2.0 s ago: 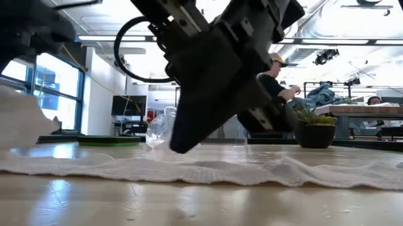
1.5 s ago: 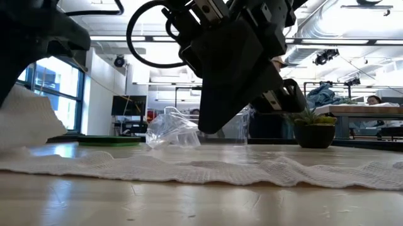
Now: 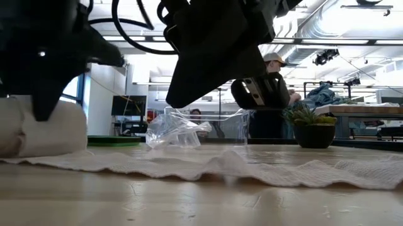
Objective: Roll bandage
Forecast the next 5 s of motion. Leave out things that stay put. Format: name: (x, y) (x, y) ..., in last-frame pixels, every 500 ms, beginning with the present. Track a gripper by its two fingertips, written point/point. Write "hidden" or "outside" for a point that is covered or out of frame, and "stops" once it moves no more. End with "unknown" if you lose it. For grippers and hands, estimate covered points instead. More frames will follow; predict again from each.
beige elastic bandage: (167, 161) (169, 162) (172, 163) (173, 163) (173, 163) (173, 163) (175, 167) stops
robot's left gripper: (25, 116)/(40, 120) (50, 117)/(74, 117) (19, 84)/(38, 83) (48, 123)/(65, 116) (106, 128)/(106, 128) (103, 134)/(103, 134) (71, 150)/(71, 150) (39, 139)/(39, 139) outside outside outside
robot's right gripper: (175, 104)/(175, 104) (175, 105)/(175, 105) (243, 143)/(243, 143) (277, 124)/(277, 124) (321, 115)/(321, 115) outside (344, 80)/(344, 80) (327, 83)/(327, 83) (311, 61)/(311, 61) (288, 48)/(299, 65) (266, 35)/(282, 69)

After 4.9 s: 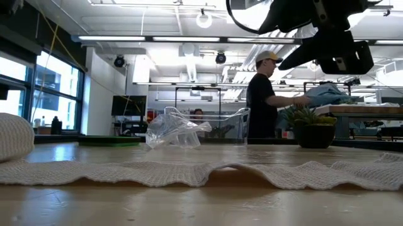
robot's left gripper: outside outside (26, 35)/(31, 30) (69, 23)/(82, 13) outside outside outside outside outside outside outside
robot's right gripper: (262, 36)/(279, 69) (275, 38)/(292, 73) (263, 44)/(281, 76) (291, 44)/(299, 79) (285, 47)/(295, 81) (280, 50)/(291, 82) (273, 54)/(285, 84) (271, 57)/(283, 86) (271, 57)/(283, 86) (273, 53)/(284, 84) (270, 119)/(271, 120)

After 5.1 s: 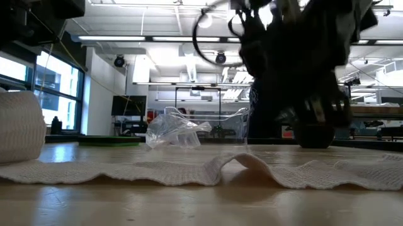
beige elastic bandage: (170, 166) (170, 166) (162, 167) (164, 171) (166, 171) (167, 169) (173, 175) (184, 179) (181, 179) (171, 178) (160, 176)
robot's left gripper: outside outside outside outside outside (53, 96)/(58, 95) outside outside outside outside outside
robot's right gripper: (265, 120)/(266, 121) (316, 163)/(316, 163) (395, 189)/(395, 189) outside outside outside outside outside outside (371, 126)/(371, 126) (369, 127)/(369, 127)

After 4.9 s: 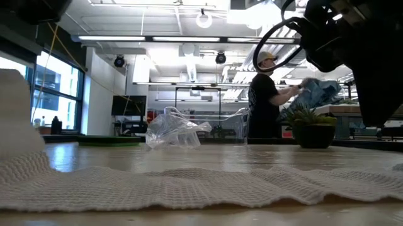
beige elastic bandage: (164, 177) (157, 177) (154, 178) (154, 178) (154, 178) (154, 178) (153, 177) (153, 177) (160, 176) (169, 175) (163, 172)
robot's left gripper: outside outside (27, 96)/(63, 81) outside/(7, 63) outside outside outside outside outside outside outside
robot's right gripper: (369, 127)/(369, 127) (369, 127)/(369, 127) (379, 130)/(379, 130) (347, 97)/(347, 97) (304, 80)/(304, 80) (270, 75)/(270, 76) (249, 80)/(249, 80) (252, 77)/(252, 77) (272, 78)/(272, 78) (249, 146)/(249, 146) (267, 190)/(267, 190)

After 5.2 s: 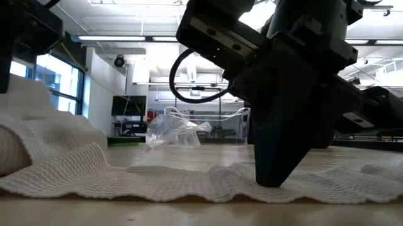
beige elastic bandage: (156, 171) (146, 167) (142, 163) (151, 169) (154, 171) (154, 170) (155, 169) (163, 166) (159, 164) (151, 161) (144, 157)
robot's left gripper: outside (35, 104)/(42, 97) (78, 66)/(103, 21) (93, 15)/outside outside outside outside outside outside outside (5, 84)/(5, 84)
robot's right gripper: (268, 192)/(268, 192) (265, 192)/(265, 192) (260, 191)/(260, 191) (254, 190)/(254, 190) (254, 189)/(254, 189) (236, 182)/(236, 182) (237, 178)/(237, 178) (267, 162)/(267, 162) (278, 165)/(278, 165) (303, 177)/(303, 177) (285, 177)/(285, 177)

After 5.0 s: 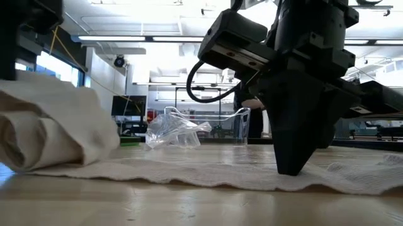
beige elastic bandage: (144, 157) (157, 155) (180, 157) (201, 160) (201, 160) (202, 160) (205, 160) (204, 162) (187, 163) (173, 166) (171, 172)
robot's left gripper: (5, 84)/(5, 84) (59, 82)/(59, 82) (149, 70)/(152, 67) (136, 76)/(154, 51) (98, 86)/(117, 65) (90, 122)/(110, 99) (112, 157)/(135, 132) (124, 150)/(138, 134) (75, 154)/(75, 154) (1, 147)/(1, 147) outside
robot's right gripper: (285, 177)/(285, 177) (281, 176)/(281, 176) (278, 175)/(278, 175) (278, 174)/(278, 174) (290, 143)/(290, 143) (269, 123)/(269, 123) (263, 122)/(263, 122) (261, 121)/(261, 121) (265, 116)/(265, 116) (287, 124)/(287, 124) (285, 152)/(285, 152)

